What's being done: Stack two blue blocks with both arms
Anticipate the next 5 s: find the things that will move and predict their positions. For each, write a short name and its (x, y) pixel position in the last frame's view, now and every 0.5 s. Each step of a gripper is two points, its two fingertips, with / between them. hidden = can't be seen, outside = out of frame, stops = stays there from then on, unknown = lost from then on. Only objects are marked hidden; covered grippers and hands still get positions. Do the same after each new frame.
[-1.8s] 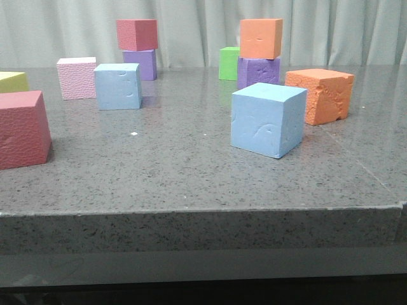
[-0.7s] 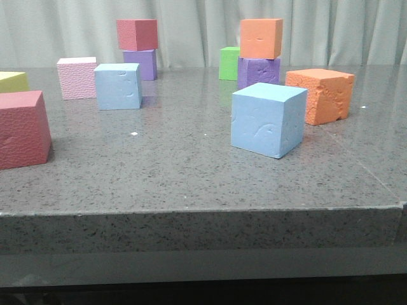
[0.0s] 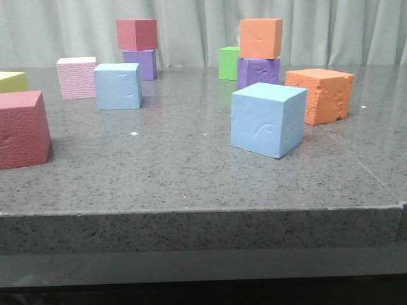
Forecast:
light blue foam block: (269, 119) (269, 119) (269, 119) (269, 119) (269, 119) (269, 119) (269, 119) (269, 111) (236, 98) (185, 98) (183, 117)
robot's right gripper: outside outside outside outside outside outside (232, 57)/(272, 53) (238, 96)/(271, 88) (221, 59)/(247, 54) (151, 69)/(172, 58) (149, 110)/(171, 94)

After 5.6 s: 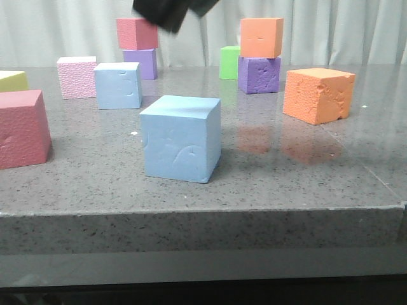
light blue foam block: (118, 86) (118, 86) (118, 86) (118, 86) (118, 86) (118, 86) (118, 86) (123, 86) (123, 60) (132, 43) (143, 28)
robot's left gripper: outside outside outside outside outside (93, 26)/(137, 21) (108, 41)/(150, 35) (119, 46)/(151, 41) (118, 23)/(148, 18) outside outside

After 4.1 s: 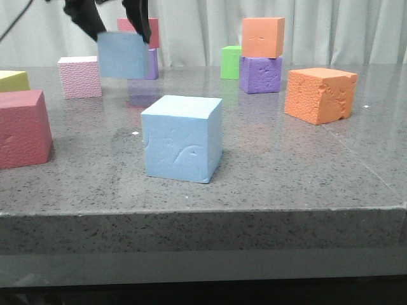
light blue foam block: (123, 55) (134, 41) (145, 26) (155, 12) (165, 38) (174, 64) (176, 74) stops
robot's left gripper: (115, 9)/(145, 5) outside outside outside outside (173, 3)/outside (173, 6)/outside outside outside outside outside

